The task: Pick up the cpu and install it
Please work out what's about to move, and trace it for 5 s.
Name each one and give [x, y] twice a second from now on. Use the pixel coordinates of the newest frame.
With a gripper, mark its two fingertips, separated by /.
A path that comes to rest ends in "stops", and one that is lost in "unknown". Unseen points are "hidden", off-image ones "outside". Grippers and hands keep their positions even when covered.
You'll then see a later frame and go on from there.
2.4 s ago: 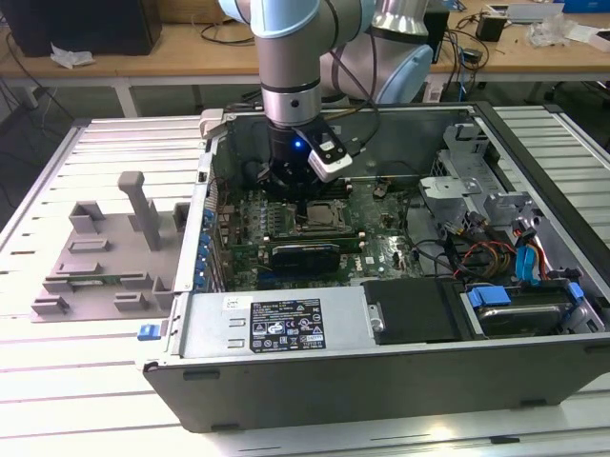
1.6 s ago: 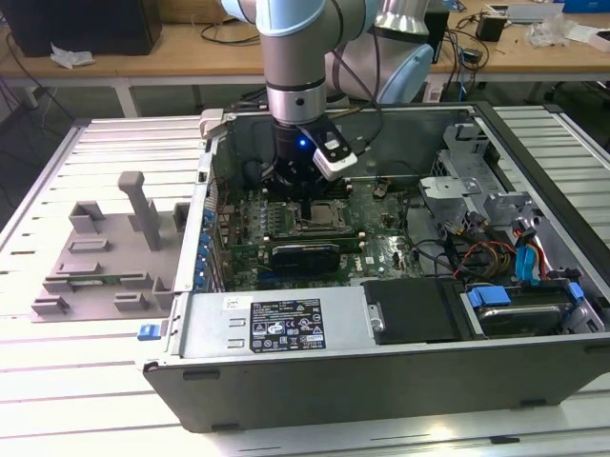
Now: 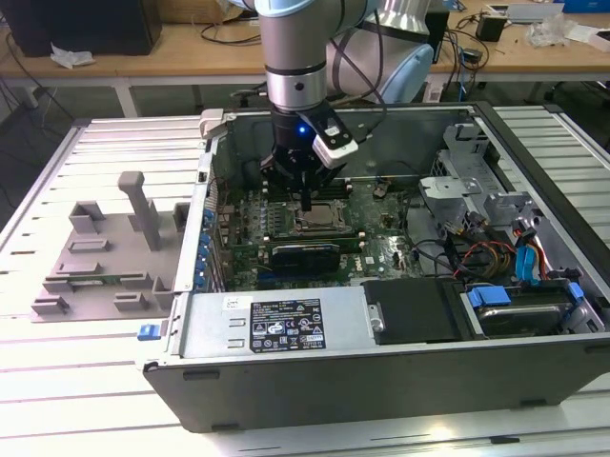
gripper: [307, 209]/[307, 209] [314, 209]/[314, 209] [323, 208]/[322, 209] [323, 201]/[323, 202] [323, 200]/[323, 200] [323, 200]/[323, 200] [323, 200]/[323, 200] [323, 200]/[323, 200] [320, 200]/[319, 200] [309, 200]/[309, 200] [300, 200]/[300, 200]

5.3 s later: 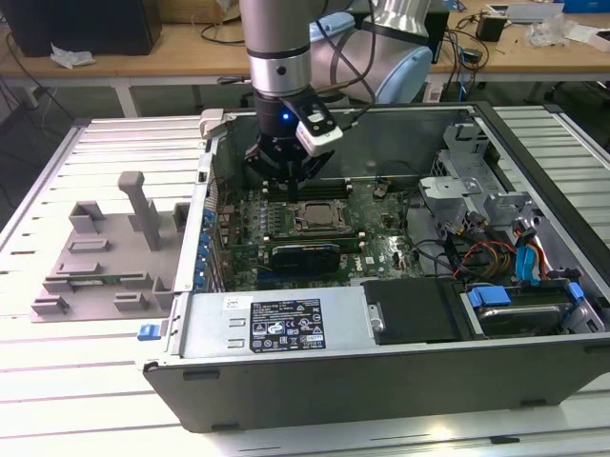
metal CPU socket lever: [288, 191] [288, 191] [288, 191] [288, 191] [288, 191] [288, 191] [288, 191] [289, 191] [292, 190] [295, 189] [303, 191]
gripper: [294, 201]/[293, 201] [285, 201]/[285, 201] [281, 201]/[280, 201] [279, 199]/[279, 199] [278, 195]/[277, 195] [276, 188]/[276, 188] [276, 183]/[276, 183] [279, 183]/[278, 183] [287, 184]/[286, 184] [294, 184]/[294, 184] [303, 185]/[303, 185]

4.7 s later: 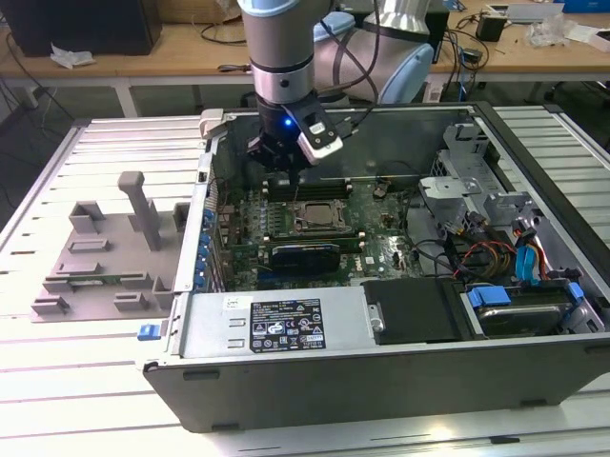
metal CPU socket lever: [297, 189] [308, 192] [312, 193] [312, 193] [312, 194] [313, 194] stops
gripper: [298, 184]/[297, 184] [303, 185]/[303, 185] [305, 186]/[304, 186] [314, 189]/[314, 189] [320, 190]/[320, 190] stops

